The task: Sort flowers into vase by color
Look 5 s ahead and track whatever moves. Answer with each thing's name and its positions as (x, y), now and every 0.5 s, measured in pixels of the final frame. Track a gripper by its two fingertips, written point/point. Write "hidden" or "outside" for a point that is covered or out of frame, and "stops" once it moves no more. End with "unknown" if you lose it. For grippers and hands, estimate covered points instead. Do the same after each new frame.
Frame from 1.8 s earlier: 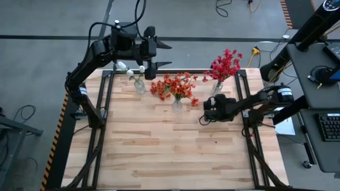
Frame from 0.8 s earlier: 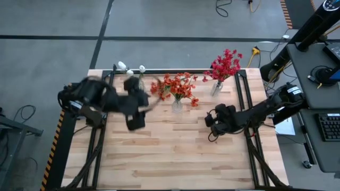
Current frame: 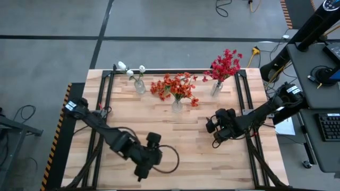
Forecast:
robot's left gripper: (161, 153)/(158, 162) (163, 137)/(163, 141) (166, 121)/(166, 122) (162, 98)/(162, 98) (162, 91)/(162, 91) (163, 91)/(163, 91) (164, 93)/(164, 93) (165, 94)/(165, 94) (164, 98)/(164, 98) (159, 100)/(159, 100) (163, 96)/(163, 96)

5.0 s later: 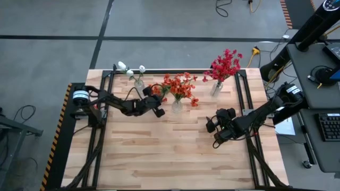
orange flower bunch: (159, 92) (159, 92) (159, 92) (159, 92) (158, 92) (157, 94) (154, 97) (152, 100) (149, 103) stops
robot's left gripper: (163, 96)/(163, 96) (163, 91)/(163, 91) (161, 92)/(161, 92) (159, 93)/(159, 93) (158, 95)/(158, 95) (157, 96)/(157, 96) (154, 99)/(154, 99) (150, 105)/(150, 105) (145, 107)/(145, 107) (146, 111)/(146, 111) (151, 109)/(151, 109)
robot's right gripper: (206, 117)/(217, 111) (206, 117)/(216, 111) (206, 117)/(216, 111) (206, 117)/(216, 111) (206, 117)/(216, 111) (206, 117)/(216, 111) (206, 117)/(216, 111) (206, 117)/(216, 111) (206, 118)/(216, 111) (197, 127)/(203, 116) (190, 129)/(196, 117)

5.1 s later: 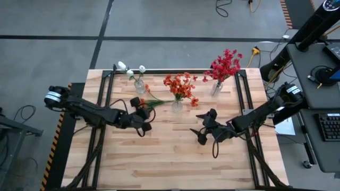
orange flower bunch: (147, 103) (146, 103) (146, 103) (146, 103) (146, 103) (145, 102) (144, 106) (143, 112) (142, 121) stops
robot's left gripper: (152, 108)/(152, 108) (156, 102)/(156, 102) (160, 100)/(160, 100) (160, 101)/(160, 101) (160, 102)/(160, 102) (158, 104)/(158, 104) (154, 105)/(154, 105) (152, 110)/(152, 110) (153, 116)/(153, 116) (148, 118)/(148, 118) (141, 121)/(141, 121)
robot's right gripper: (190, 128)/(195, 117) (190, 127)/(196, 116) (190, 127)/(196, 116) (190, 127)/(197, 116) (190, 127)/(197, 116) (190, 127)/(197, 116) (191, 127)/(197, 116) (191, 128)/(197, 117) (191, 130)/(196, 118) (180, 135)/(185, 123) (167, 141)/(172, 128)

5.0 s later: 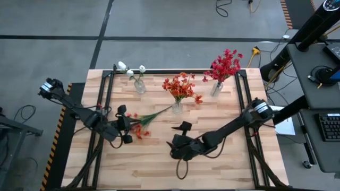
orange flower bunch: (142, 123) (142, 123) (142, 123) (142, 123) (142, 123) (142, 123) (142, 124) (143, 127) (143, 131) (142, 134) (142, 134)
robot's left gripper: (141, 121)/(141, 121) (137, 119)/(137, 119) (141, 115)/(141, 115) (146, 118)/(146, 118) (146, 117)/(146, 117) (147, 117)/(147, 117) (148, 119)/(148, 119) (149, 125)/(149, 125) (149, 129)/(149, 129) (150, 128)/(150, 128) (150, 120)/(150, 120)
robot's right gripper: (167, 141)/(172, 128) (159, 141)/(162, 128) (159, 134)/(160, 122) (158, 131)/(158, 119) (154, 130)/(154, 117) (153, 127)/(153, 115) (153, 126)/(153, 114) (153, 128)/(153, 116) (154, 131)/(152, 119) stops

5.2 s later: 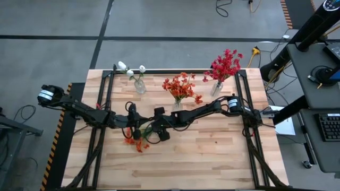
orange flower bunch: (142, 134) (142, 134) (142, 134) (142, 135) (141, 136) (144, 135) (148, 140) (148, 149) (149, 153) (149, 158) (155, 167)
robot's left gripper: (150, 120)/(150, 120) (149, 119)/(149, 119) (149, 118)/(149, 118) (149, 118)/(149, 118) (149, 118)/(149, 118) (148, 114)/(148, 114) (146, 112)/(146, 112) (147, 112)/(147, 112) (150, 117)/(150, 117) (155, 129)/(155, 129) (169, 138)/(169, 138)
robot's right gripper: (154, 131)/(152, 119) (155, 131)/(153, 119) (155, 133)/(153, 121) (156, 133)/(155, 126) (156, 131)/(156, 130) (161, 131)/(161, 131) (167, 136)/(167, 135) (167, 146)/(167, 145) (162, 151)/(162, 151) (164, 152)/(164, 151) (168, 158)/(168, 158)

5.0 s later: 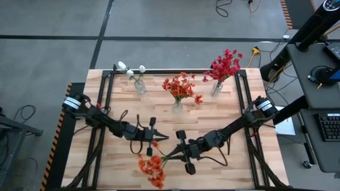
orange flower bunch: (155, 167) (169, 171) (179, 167) (185, 165) (183, 163) (179, 155) (186, 147) (191, 142) (193, 145) (194, 147) (197, 133)
robot's left gripper: (169, 138)/(169, 138) (173, 138)/(173, 140) (175, 139)/(174, 146) (180, 141)/(178, 148) (184, 144)/(183, 151) (185, 148)/(185, 148) (184, 145)/(184, 145) (181, 137)/(181, 137) (181, 136)/(181, 136) (180, 135)/(181, 137) (179, 126)/(180, 133)
robot's right gripper: (168, 158)/(168, 158) (175, 160)/(175, 160) (181, 157)/(181, 156) (185, 159)/(184, 158) (183, 155)/(183, 155) (180, 150)/(180, 149) (179, 145)/(179, 142) (179, 138)/(183, 130) (173, 139)/(177, 131) (176, 135)/(176, 135) (183, 119)/(183, 119)

